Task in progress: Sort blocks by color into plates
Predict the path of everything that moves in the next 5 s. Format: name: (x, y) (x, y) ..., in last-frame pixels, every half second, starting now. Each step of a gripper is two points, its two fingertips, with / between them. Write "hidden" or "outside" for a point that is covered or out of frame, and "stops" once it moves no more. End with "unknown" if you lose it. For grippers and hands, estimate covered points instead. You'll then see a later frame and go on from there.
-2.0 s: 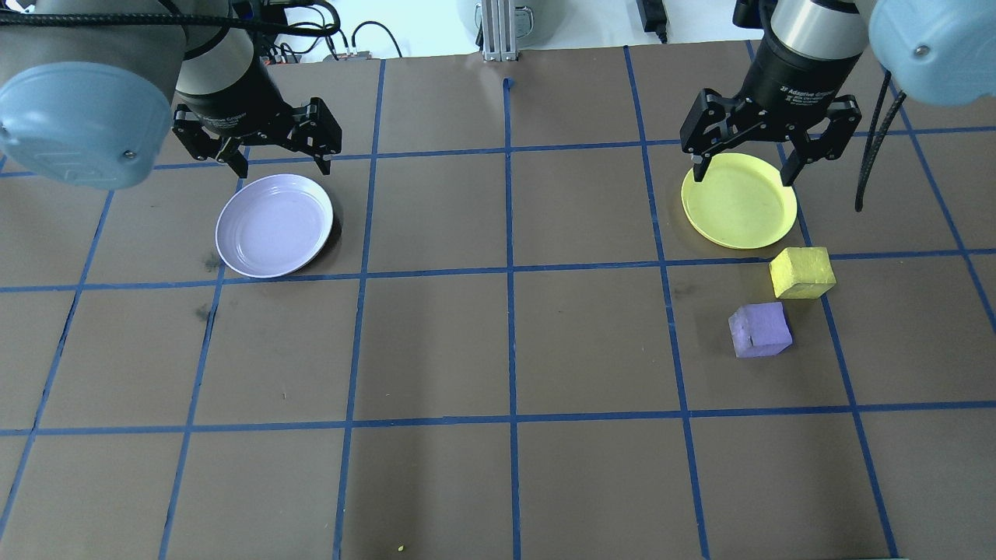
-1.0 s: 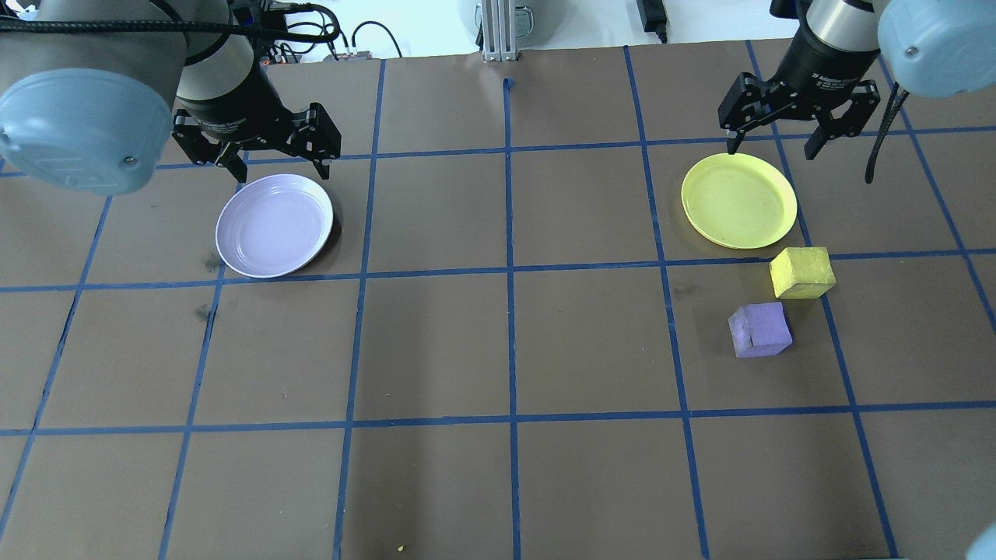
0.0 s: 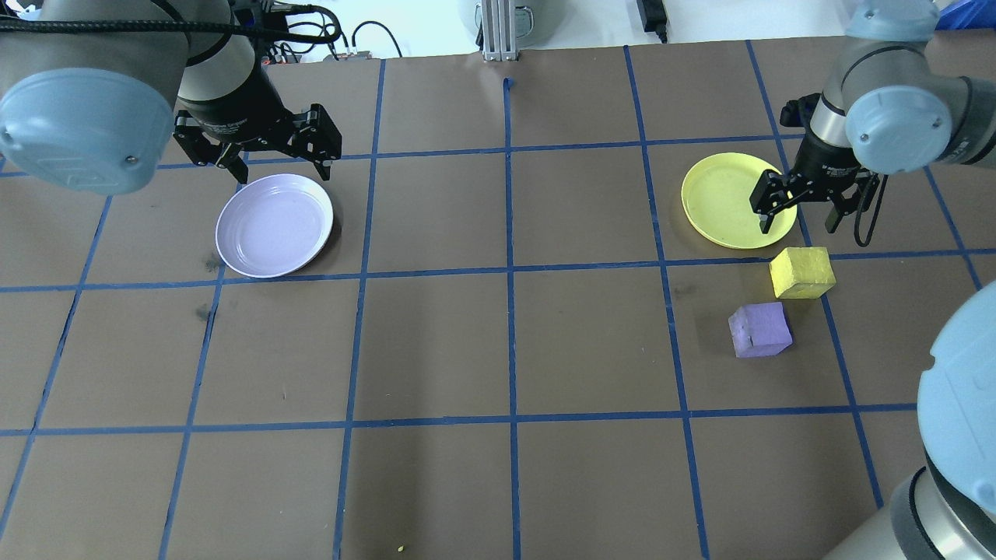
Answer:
yellow block: (803, 272) (803, 272) (803, 271) (809, 236) (766, 190) (750, 192) (744, 189) stops
purple block: (759, 330) (759, 330) (759, 330) (759, 330) (759, 330) (759, 330) (759, 330) (759, 330) (759, 330) (758, 332) (740, 319)
right gripper: (764, 232)/(829, 232) (775, 264)/(840, 263) (788, 267)/(831, 262) (793, 231)/(837, 226) (752, 185)/(793, 179) (734, 185)/(786, 182) (730, 204)/(793, 202) (731, 268)/(799, 264) (733, 320)/(797, 313) (740, 337)/(789, 328) (725, 325)/(768, 317)

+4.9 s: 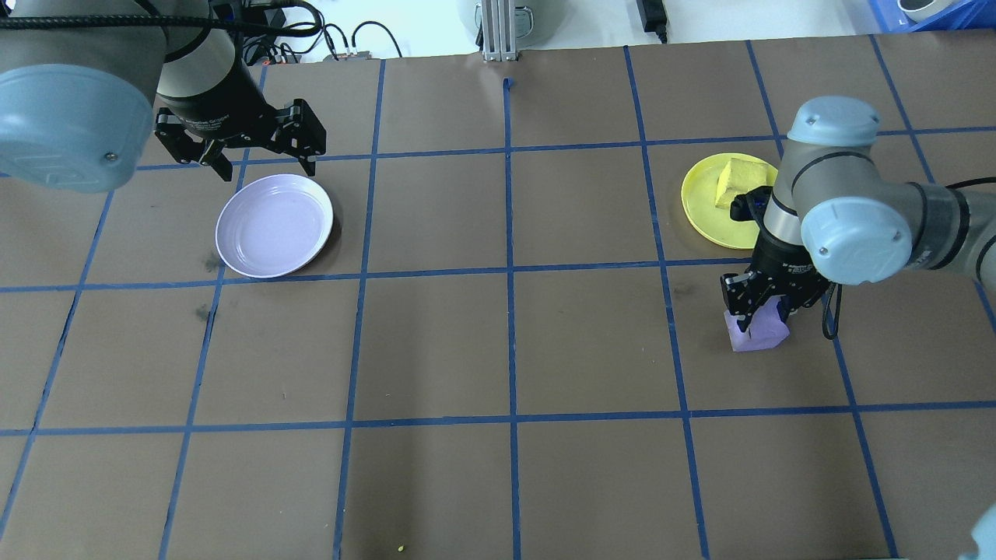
purple block: (756, 324) (647, 294) (498, 291) (432, 292) stops
left gripper: (227, 180)/(311, 174) (227, 180)/(311, 174) (227, 177)/(311, 173) (234, 181)/(318, 175) (251, 184)/(331, 181) (295, 207)/(365, 218) (369, 248)/(430, 269) (394, 276)/(451, 296) (397, 280)/(453, 302) (400, 281)/(453, 303) (404, 281)/(444, 300)
right gripper: (742, 330)/(784, 320) (628, 297)/(675, 296) (477, 293)/(521, 298) (414, 303)/(463, 309) (452, 255)/(513, 265) (570, 226)/(644, 232) (664, 209)/(752, 215) (678, 196)/(773, 203) stops

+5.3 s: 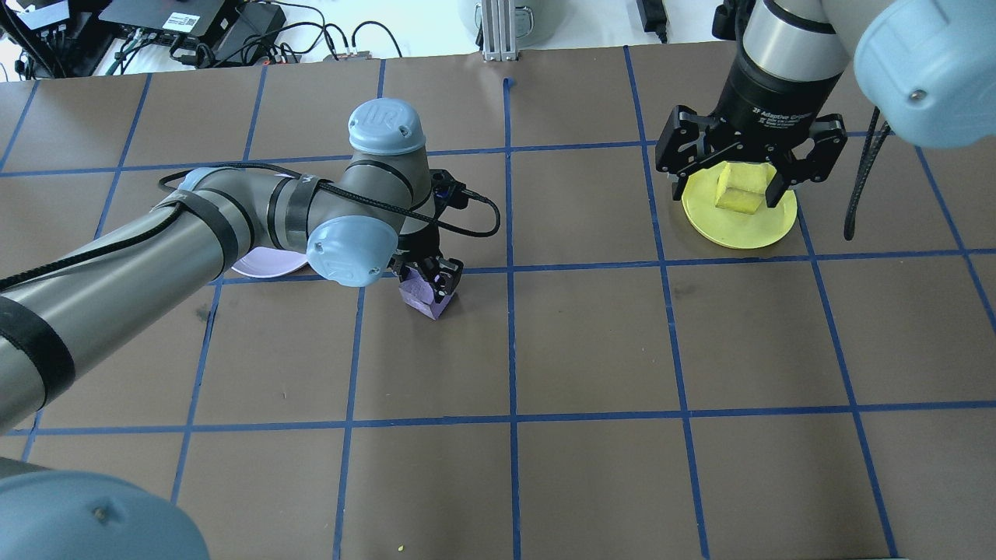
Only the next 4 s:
purple block: (428, 289) (382, 264) (306, 216) (268, 195) (271, 191) (297, 207) stops
left gripper: (406, 280)/(439, 299) (358, 254)/(397, 273) (278, 208)/(321, 222) (239, 189)/(282, 198) (240, 188)/(282, 195) (220, 208)/(282, 203) (198, 205)/(269, 197) (216, 203)/(297, 196) (229, 201)/(311, 194)

